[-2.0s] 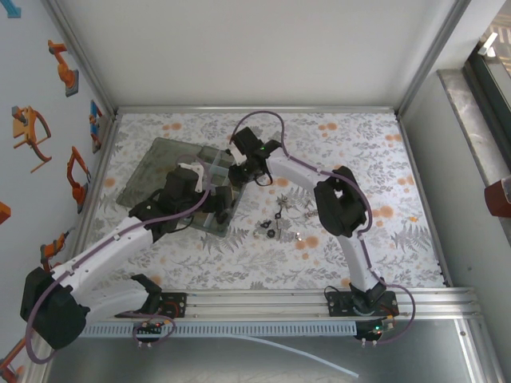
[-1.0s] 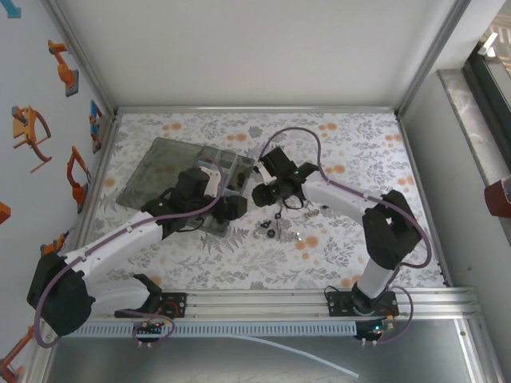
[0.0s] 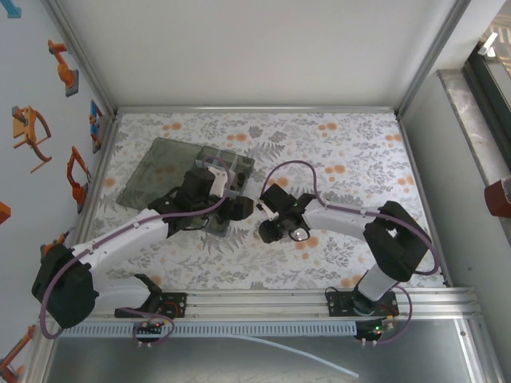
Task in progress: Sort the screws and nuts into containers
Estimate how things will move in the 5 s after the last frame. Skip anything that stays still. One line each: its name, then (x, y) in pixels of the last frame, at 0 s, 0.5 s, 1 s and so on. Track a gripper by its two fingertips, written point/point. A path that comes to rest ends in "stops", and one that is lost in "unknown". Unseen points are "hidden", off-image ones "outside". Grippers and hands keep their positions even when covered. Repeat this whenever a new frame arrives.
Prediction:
robot's left gripper: (231, 195)/(253, 200) (231, 194)/(253, 198) (230, 193)/(253, 198) (225, 184)/(249, 187) (205, 188)/(230, 189) (202, 190)/(227, 190) (221, 195)/(244, 200) (256, 204)/(265, 211) (271, 213)/(275, 218) (267, 220)/(271, 225) (266, 223)/(269, 225)
robot's right gripper: (262, 235)/(271, 231) (264, 235)/(273, 231) (266, 233)/(271, 231) (252, 204)/(254, 202) (232, 175)/(235, 173) (226, 179)/(237, 173) (251, 192)/(263, 186) (280, 224)/(305, 221) (287, 235)/(312, 234) stops

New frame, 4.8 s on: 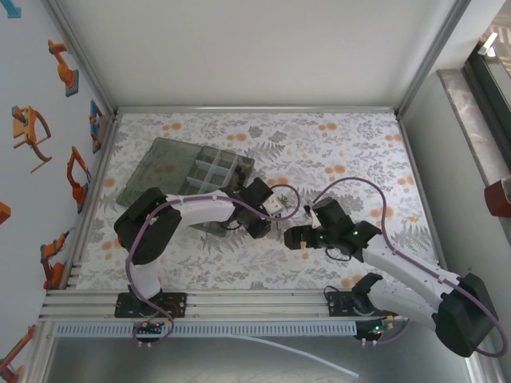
robot's left gripper: (266, 223)/(269, 227) (268, 222)/(268, 222) (265, 203)/(266, 203) (218, 194)/(218, 194) (200, 212)/(201, 212) (199, 212)/(202, 212) (213, 197)/(226, 200) (264, 199)/(275, 204) (278, 208)/(285, 211) (279, 212)/(282, 214) (272, 203)/(272, 203)
robot's right gripper: (285, 237)/(309, 234) (282, 234)/(307, 231) (275, 224)/(298, 220) (247, 196)/(267, 191) (239, 199)/(258, 194) (244, 199)/(265, 195) (262, 215)/(283, 212) (281, 222)/(303, 222) (285, 227)/(306, 226) (284, 228)/(306, 227) (283, 221)/(305, 220)

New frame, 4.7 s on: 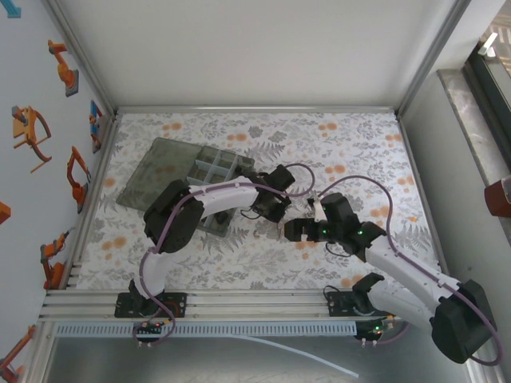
robot's left gripper: (280, 212)/(281, 212) (253, 193)/(253, 193) (202, 211)/(203, 211) (196, 214)/(200, 214) (219, 188)/(230, 190) (285, 174)/(296, 179) (328, 188)/(339, 193) (333, 197)/(341, 202) (332, 200)/(339, 205) (334, 201)/(334, 201) (301, 167)/(302, 167)
robot's right gripper: (284, 227)/(306, 226) (274, 208)/(297, 207) (254, 201)/(275, 198) (255, 200)/(276, 196) (259, 202)/(280, 198) (303, 204)/(324, 210) (311, 207)/(334, 212) (309, 208)/(332, 212) (308, 206)/(331, 210) (307, 205)/(329, 208) (302, 204)/(325, 208)

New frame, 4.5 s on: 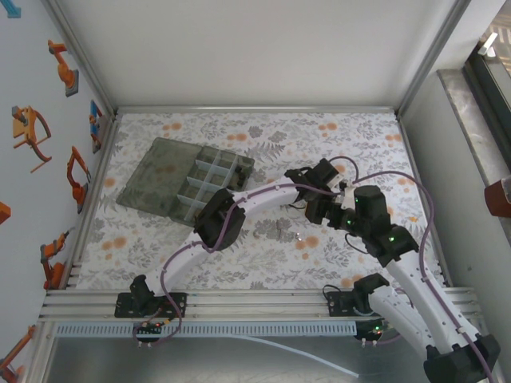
robot's left gripper: (334, 201)/(334, 201) (300, 166)/(301, 166) (227, 191)/(228, 191) (201, 208)/(202, 208) (200, 206)/(205, 206) (235, 202)/(246, 206) (258, 224)/(267, 230) (259, 227)/(266, 232) (259, 228)/(262, 230) (259, 215)/(261, 216) (223, 180)/(225, 180)
robot's right gripper: (306, 205)/(329, 208) (301, 204)/(324, 208) (263, 192)/(284, 190) (253, 191)/(273, 188) (254, 193)/(274, 190) (266, 211)/(286, 209) (274, 224)/(295, 223) (274, 224)/(295, 223) (273, 223)/(294, 222) (273, 220)/(294, 219) (257, 200)/(277, 197)

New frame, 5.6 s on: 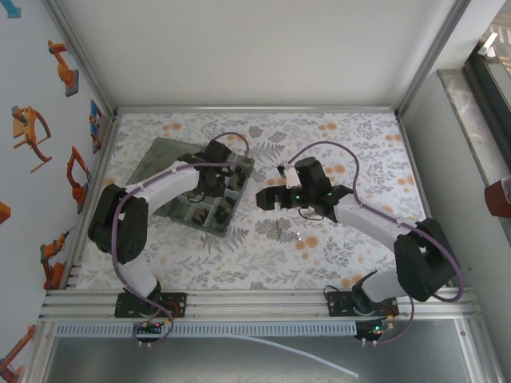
robot's left gripper: (212, 184)/(216, 185) (223, 180)/(230, 182) (267, 184)/(276, 186) (283, 195)/(290, 197) (283, 199)/(288, 200) (280, 202)/(285, 203) (280, 202)/(282, 202) (245, 180)/(246, 180) (213, 189)/(215, 189) (212, 189)/(216, 189) (269, 183)/(276, 185)
robot's right gripper: (256, 198)/(276, 195) (260, 200)/(280, 197) (282, 206)/(302, 207) (283, 208)/(304, 208) (283, 208)/(304, 208) (283, 208)/(303, 209) (283, 209)/(303, 209) (268, 201)/(287, 201) (250, 196)/(268, 193) (253, 197)/(271, 194) (280, 204)/(299, 207)

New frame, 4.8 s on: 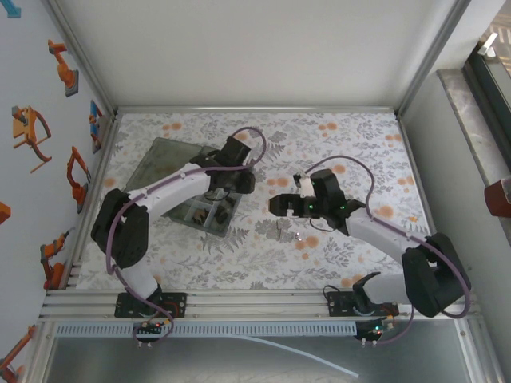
robot's left gripper: (244, 179)/(253, 180) (289, 197)/(296, 199) (290, 200)/(295, 202) (288, 204)/(293, 206) (289, 203)/(294, 204) (291, 203)/(292, 203) (290, 197)/(290, 197) (234, 189)/(234, 189) (206, 197)/(206, 197) (205, 194)/(209, 193) (253, 185)/(262, 188)
robot's right gripper: (268, 204)/(287, 204) (290, 207)/(308, 211) (289, 209)/(308, 213) (289, 209)/(308, 213) (289, 208)/(307, 212) (288, 209)/(307, 214) (286, 205)/(304, 210) (260, 189)/(278, 192) (246, 192)/(264, 192) (248, 191)/(266, 191) (285, 203)/(306, 209)

